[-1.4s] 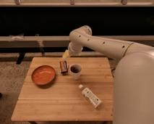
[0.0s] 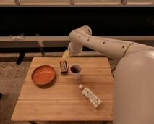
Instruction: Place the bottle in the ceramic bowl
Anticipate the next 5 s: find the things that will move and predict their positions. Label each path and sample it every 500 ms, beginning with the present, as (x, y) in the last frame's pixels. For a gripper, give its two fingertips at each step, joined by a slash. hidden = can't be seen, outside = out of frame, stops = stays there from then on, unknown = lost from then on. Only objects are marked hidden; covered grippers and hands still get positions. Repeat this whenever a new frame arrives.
white plastic bottle: (91, 97) (91, 97) (91, 97) (91, 97) (91, 97) (91, 97) (91, 97) (91, 97) (91, 97) (91, 97) (87, 90)
robot's right gripper: (64, 59)/(78, 55) (64, 59)/(78, 55) (64, 59)/(78, 55) (68, 64)/(81, 58) (70, 80)/(83, 72) (75, 93)/(88, 84) (80, 93)/(93, 86) (80, 95)/(93, 87) (81, 96)/(90, 89) (86, 93)/(87, 91) (81, 85)/(82, 85)

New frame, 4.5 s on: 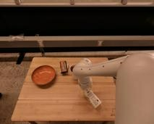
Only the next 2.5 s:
white plastic bottle: (91, 97) (87, 90) (72, 81) (60, 71) (52, 66) (44, 68)
robot's right gripper: (86, 93)/(87, 91) (81, 85)/(82, 85) (67, 77)/(68, 77) (55, 69)/(57, 67) (44, 67)/(51, 59) (36, 68)/(45, 58)

